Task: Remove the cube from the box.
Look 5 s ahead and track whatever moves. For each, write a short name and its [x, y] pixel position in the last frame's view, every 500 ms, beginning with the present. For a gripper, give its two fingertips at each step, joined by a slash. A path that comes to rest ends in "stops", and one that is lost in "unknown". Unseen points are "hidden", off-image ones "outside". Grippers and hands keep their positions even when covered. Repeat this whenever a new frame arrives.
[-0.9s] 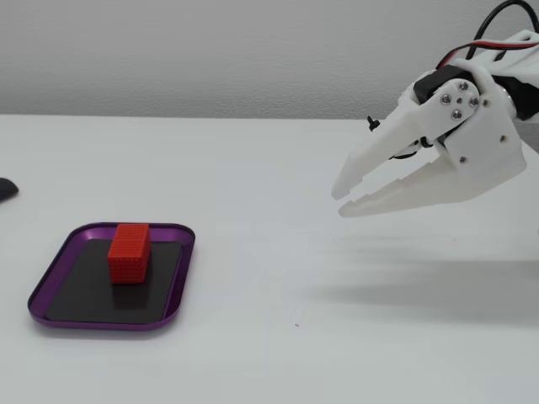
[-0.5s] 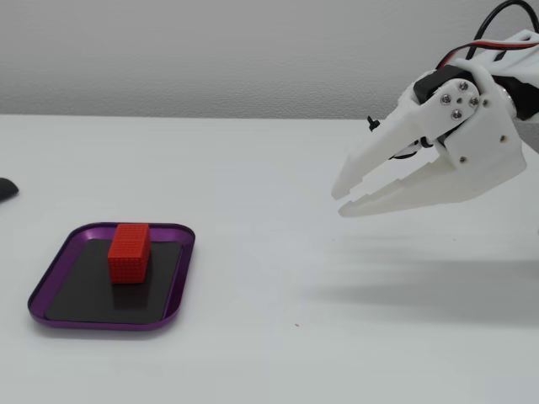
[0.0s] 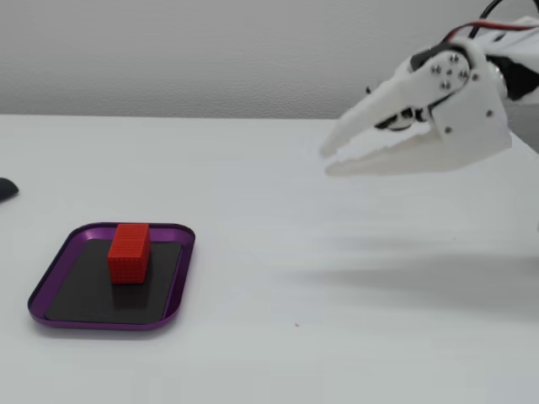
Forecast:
red block: [130, 253] [130, 253] [130, 253] [130, 253] [131, 254] [128, 241] [79, 165] [129, 114] [264, 266] [271, 278] [268, 280]
white robot gripper: [323, 155]/[327, 171] [275, 56]/[300, 87] [205, 125]/[251, 153] [136, 193]/[202, 220] [89, 246]/[163, 269] [114, 224]/[152, 241] [68, 147]/[106, 171] [117, 96]/[154, 125] [243, 244]/[282, 258] [252, 255]/[292, 269] outside

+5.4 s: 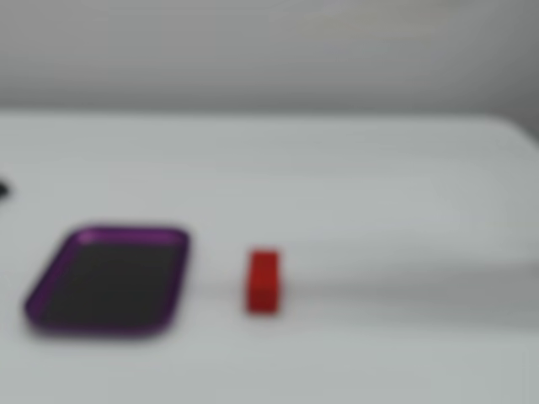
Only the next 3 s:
white robot gripper: outside [296, 126]/[329, 187] [331, 188]/[337, 204] stops

